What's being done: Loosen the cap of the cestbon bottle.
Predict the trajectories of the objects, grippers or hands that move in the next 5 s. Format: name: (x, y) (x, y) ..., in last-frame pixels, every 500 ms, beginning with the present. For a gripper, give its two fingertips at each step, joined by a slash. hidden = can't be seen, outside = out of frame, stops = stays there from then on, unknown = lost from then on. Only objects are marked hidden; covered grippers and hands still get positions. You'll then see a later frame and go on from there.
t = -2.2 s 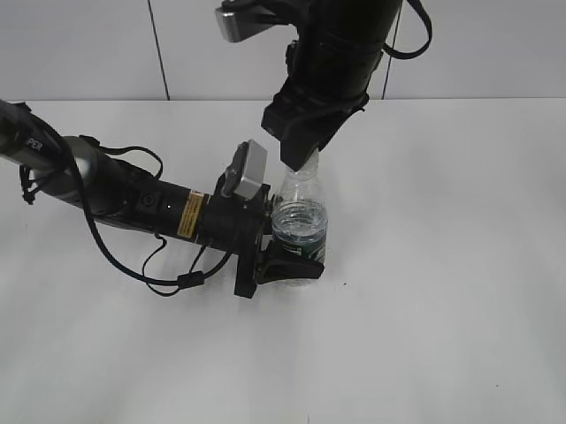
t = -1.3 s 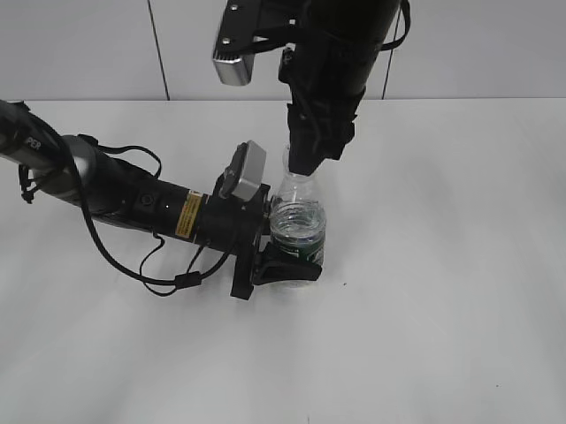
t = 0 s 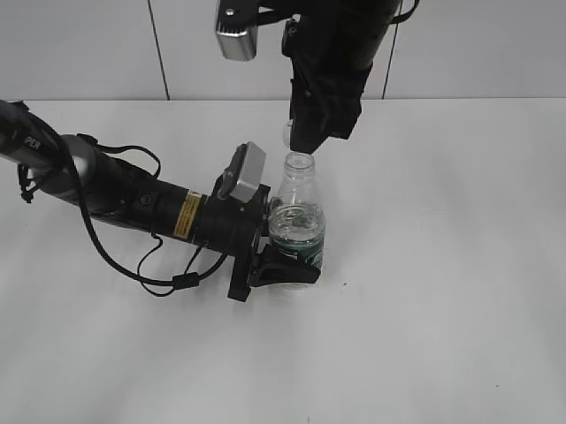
white and green bottle cap: (298, 135) (401, 95) (455, 141) (459, 190) (454, 219) (447, 225) stops
robot's right gripper: (302, 146)/(299, 123) (390, 100)/(404, 88) (452, 140)/(472, 136) (447, 211)/(467, 209) (443, 223)/(463, 221) (433, 222)/(470, 220) (434, 170)/(472, 169) stops

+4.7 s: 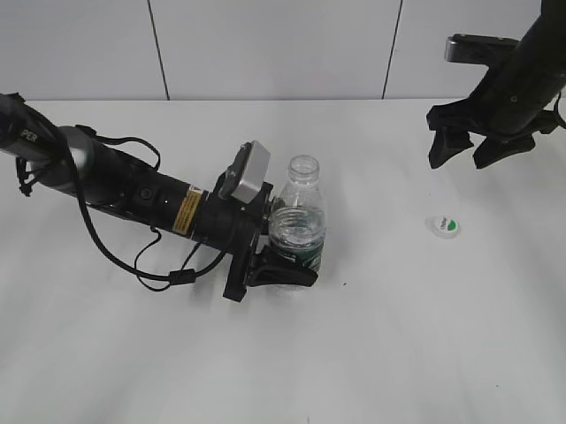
robot's left gripper: (323, 248)/(319, 276) (323, 245)/(320, 272) (323, 237)/(322, 268) (329, 231)/(328, 261) (334, 197)/(332, 229) (339, 149)/(340, 179) (312, 28)/(323, 57) outside/(173, 8) (74, 73)/(118, 79) (20, 152)/(64, 159) (9, 136)/(41, 138)
robot's right gripper: (434, 166)/(472, 165) (435, 166)/(472, 165) (436, 167)/(473, 165) (436, 150)/(474, 148) (438, 148)/(475, 146) (439, 138)/(478, 137) (448, 136)/(487, 133) (463, 103)/(505, 99) (478, 122)/(520, 116) (500, 149)/(544, 142) (551, 163)/outside

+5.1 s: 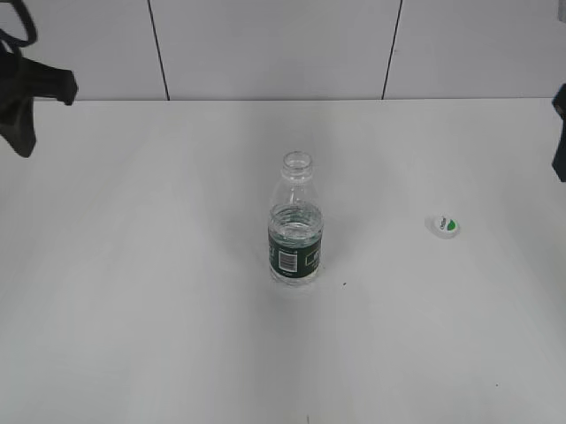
robot's left gripper: outside/(25, 140) outside outside stops
robot's right gripper: (564, 177)/outside outside outside outside stops

